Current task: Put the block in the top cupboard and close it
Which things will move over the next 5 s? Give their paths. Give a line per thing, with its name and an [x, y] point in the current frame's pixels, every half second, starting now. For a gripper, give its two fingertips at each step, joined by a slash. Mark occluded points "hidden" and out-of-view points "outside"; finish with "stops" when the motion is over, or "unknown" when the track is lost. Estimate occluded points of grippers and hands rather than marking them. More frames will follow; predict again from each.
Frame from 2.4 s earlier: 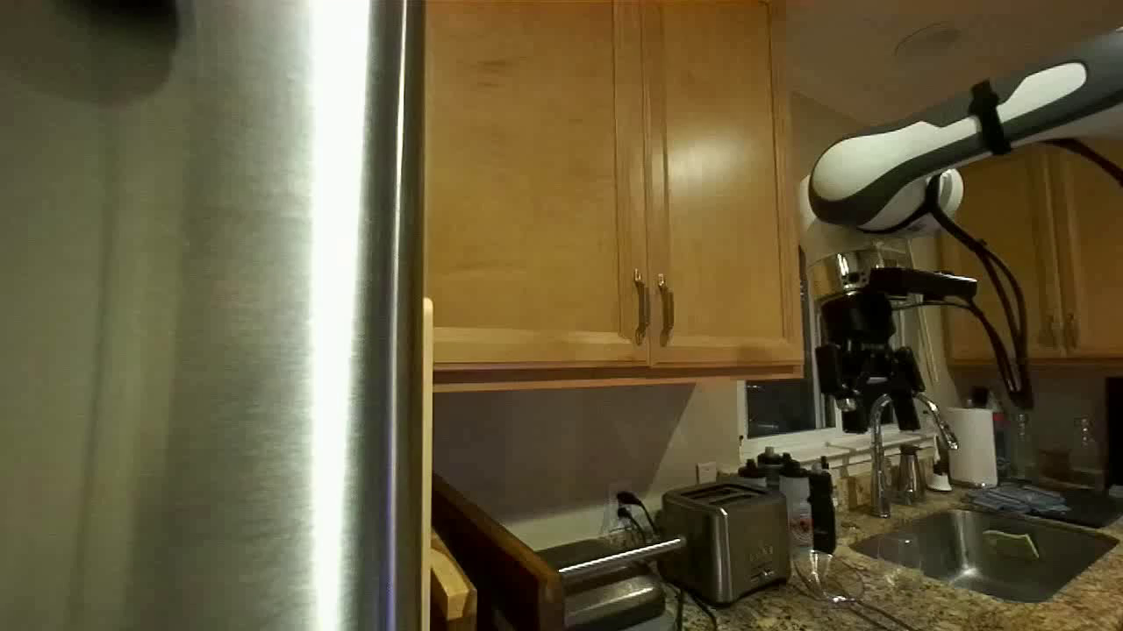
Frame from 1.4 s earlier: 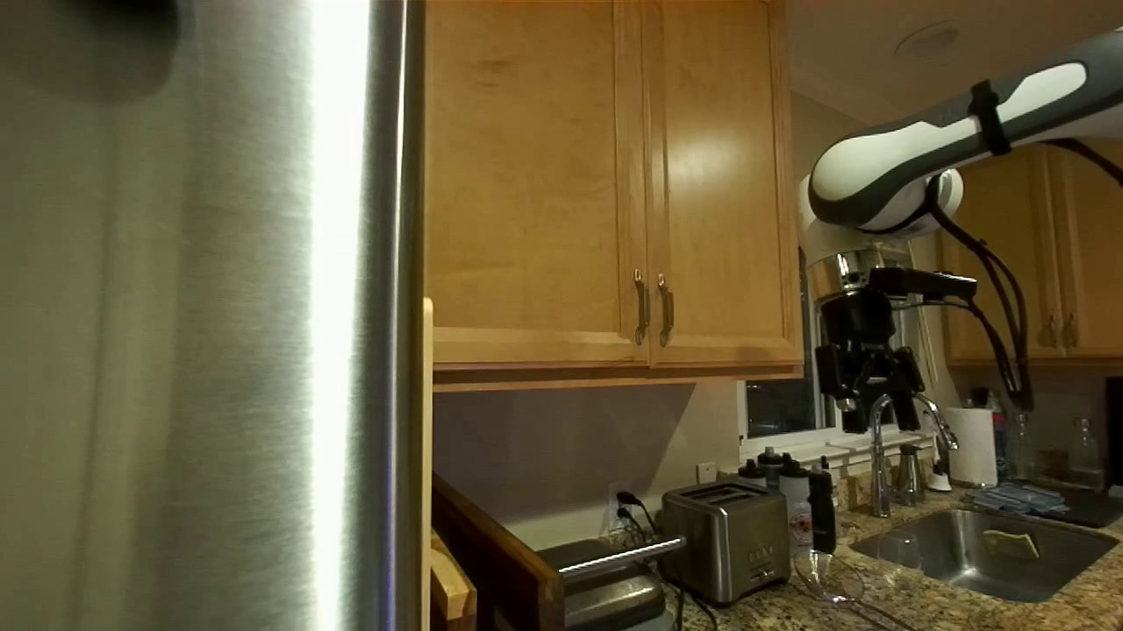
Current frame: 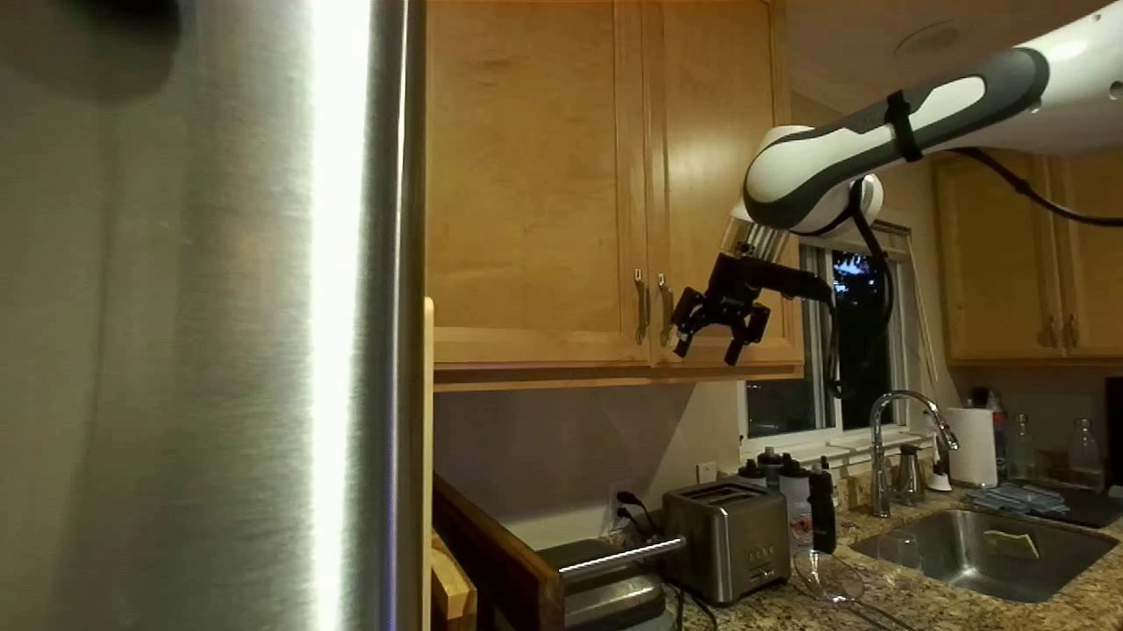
wooden cupboard door: [721, 179] [721, 179] [721, 179] [721, 179] [721, 179] [726, 179] [749, 180] [795, 181] [816, 181] [801, 181] [774, 181]
gripper: [729, 363]/[684, 356] [723, 363]/[678, 356] [707, 328]/[665, 321] [690, 319]/[664, 313] [670, 320]/[663, 319] [681, 319]/[674, 318] [732, 315]/[725, 314] [825, 312]/[813, 310] [902, 320]/[863, 319] [896, 356]/[849, 358] [819, 335]/[768, 332]

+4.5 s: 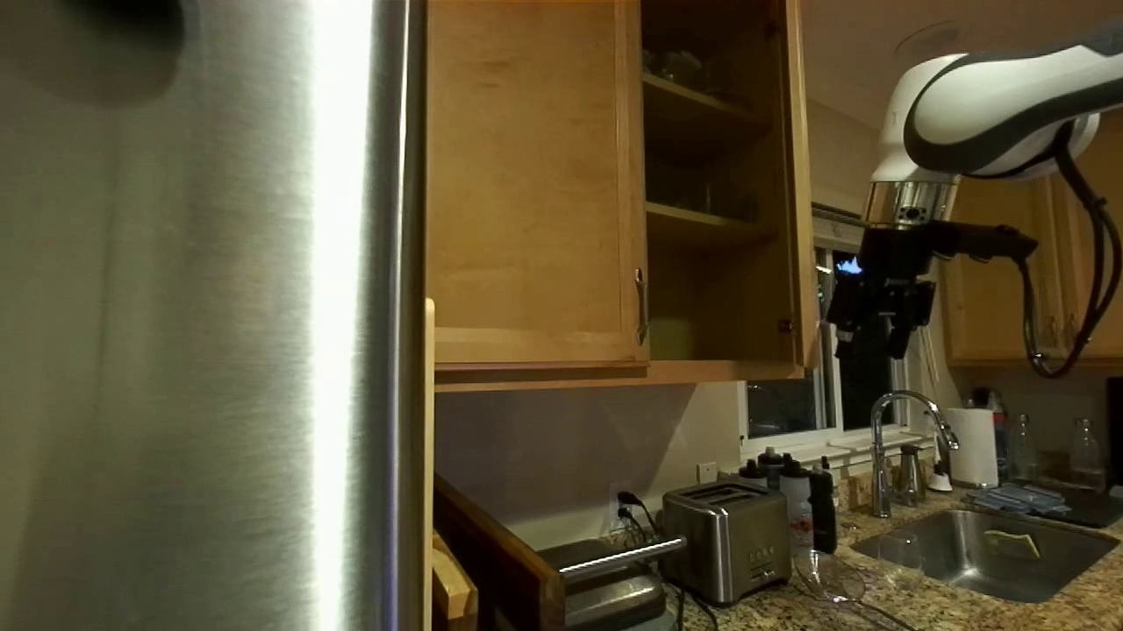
wooden cupboard door: [800, 181] [773, 181] [753, 181] [748, 181] [764, 181] [792, 181] [821, 181] [875, 180] [931, 179] stops
gripper: [893, 356]/[847, 359] [813, 333]/[761, 329] [740, 320]/[687, 316] [748, 296]/[693, 298] [776, 292]/[719, 299] [825, 284]/[763, 294] [889, 271]/[821, 288] [1023, 251]/[948, 280] [1027, 269]/[957, 301] [910, 293]/[845, 310] [819, 332]/[762, 333]

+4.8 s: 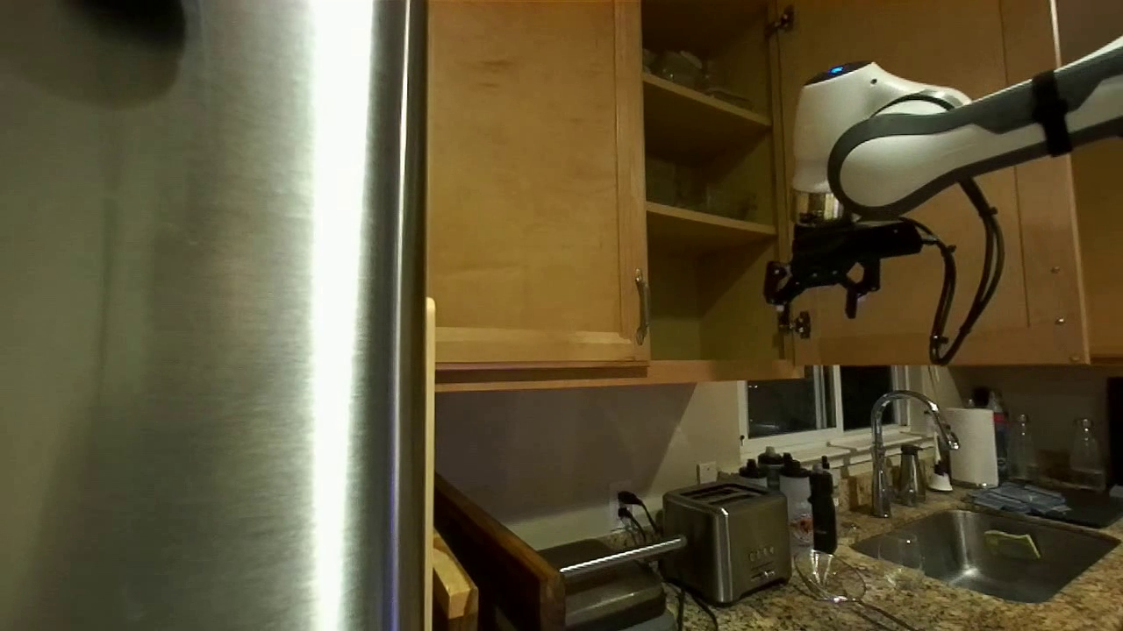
gripper: [849, 314]/[789, 321] [797, 357]/[744, 354] [809, 375]/[764, 373] [808, 376]/[762, 374] [790, 385]/[758, 387] [774, 392]/[767, 400] [751, 400]/[767, 415] [744, 404]/[762, 418] [649, 412]/[682, 416] [559, 404]/[610, 408] [524, 391]/[578, 394]

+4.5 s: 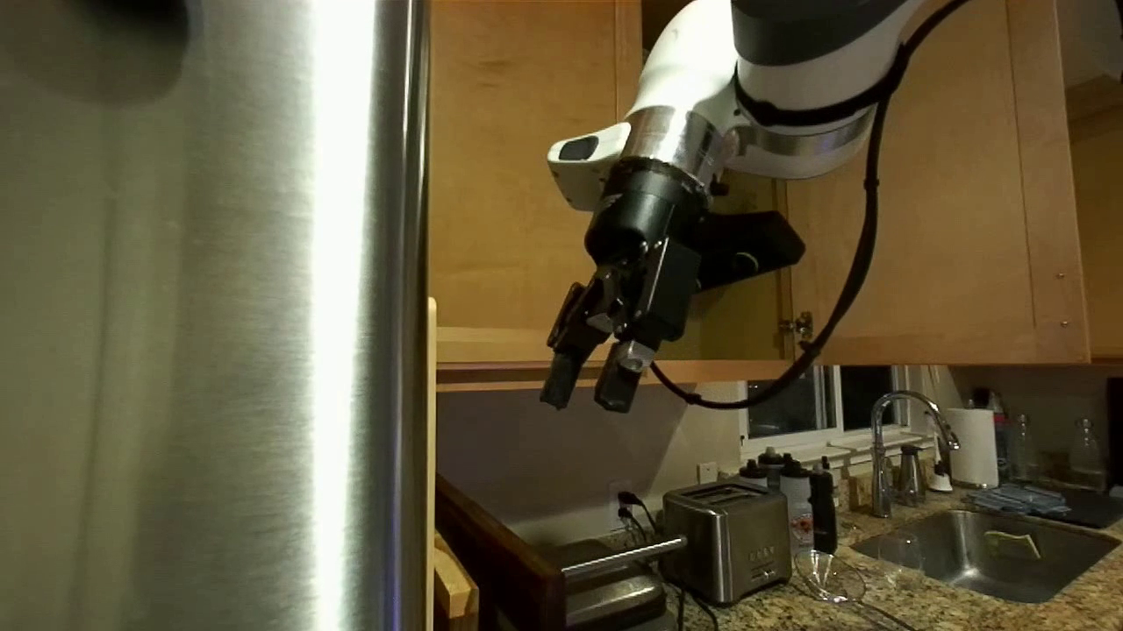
gripper: [552, 402]/[604, 405] [524, 391]/[578, 394] [482, 395]/[536, 400] [424, 362]/[479, 358] [400, 320]/[453, 308] [399, 336]/[441, 318] [396, 376]/[444, 375] [392, 335]/[415, 347] [399, 311]/[419, 315] [398, 318]/[419, 323] [396, 326]/[416, 332]

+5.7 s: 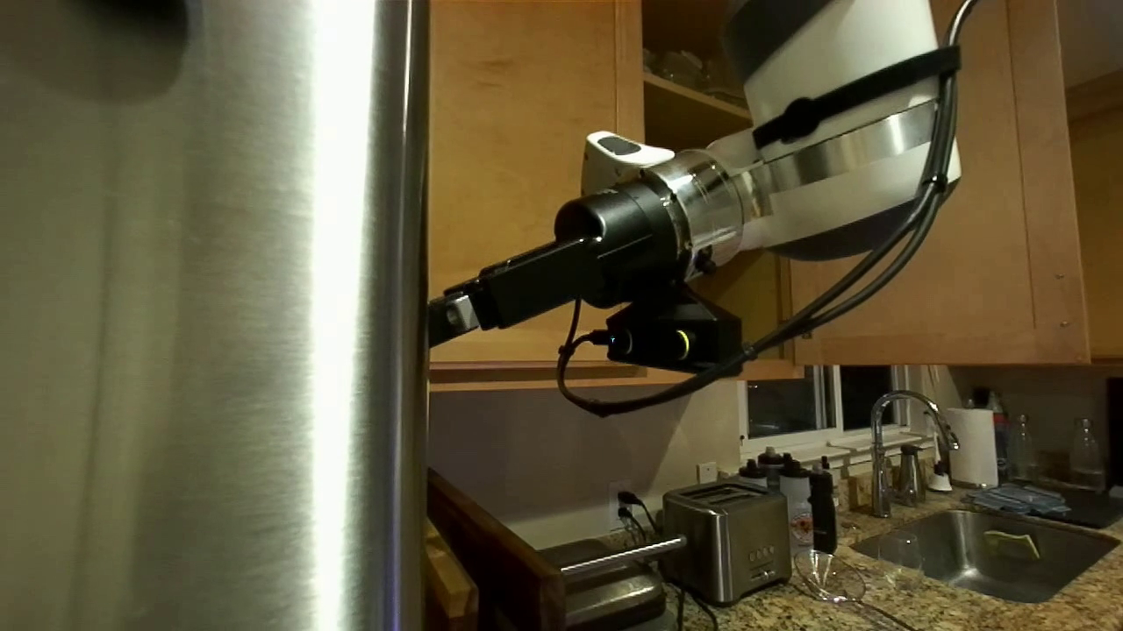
long wooden block: hidden hidden [465, 475] [577, 450] [696, 471] [770, 483] [810, 477] [819, 471] [812, 422] [790, 367] [768, 344]
gripper: [393, 337]/[399, 339] [396, 343]/[400, 344] [430, 334]/[438, 334] [544, 315]/[554, 315] [627, 377]/[638, 383] [724, 436]/[742, 444] [729, 436]/[751, 440] [728, 437]/[751, 441] [750, 404]/[774, 409] [751, 351]/[773, 355] [729, 333]/[748, 337]

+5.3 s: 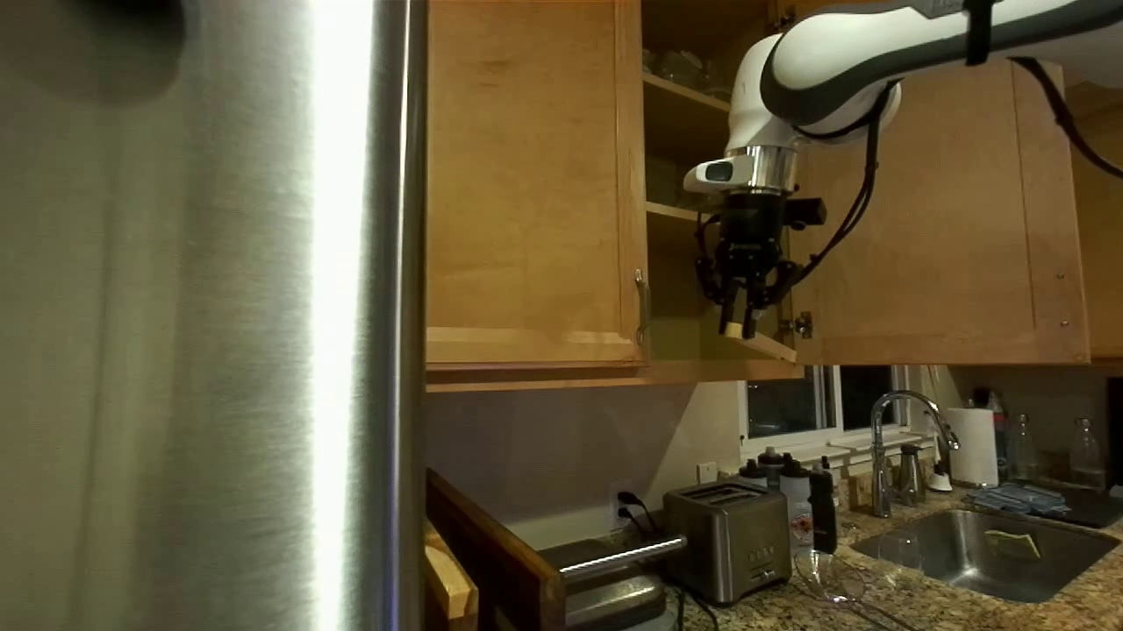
long wooden block: [760, 342] [758, 340] [758, 330] [730, 325] [708, 330] [698, 339] [690, 349] hidden hidden hidden hidden
gripper: [727, 334]/[746, 338] [727, 336]/[746, 339] [732, 323]/[749, 327] [713, 322]/[729, 326] [695, 331]/[709, 335] [679, 339]/[692, 344] [676, 345]/[689, 350] [670, 345]/[692, 353] [669, 344]/[694, 353] [673, 335]/[717, 348] [702, 336]/[752, 342]

